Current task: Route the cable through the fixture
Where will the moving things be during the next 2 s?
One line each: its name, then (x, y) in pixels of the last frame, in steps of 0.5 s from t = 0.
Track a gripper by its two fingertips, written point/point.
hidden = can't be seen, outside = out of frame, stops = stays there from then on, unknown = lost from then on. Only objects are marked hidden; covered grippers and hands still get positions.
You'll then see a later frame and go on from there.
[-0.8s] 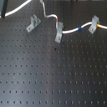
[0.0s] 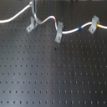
robot gripper: (33, 14)/(36, 14) (33, 15)/(36, 14) (33, 16)/(35, 15) (33, 17)/(36, 16) (33, 17)/(36, 16)

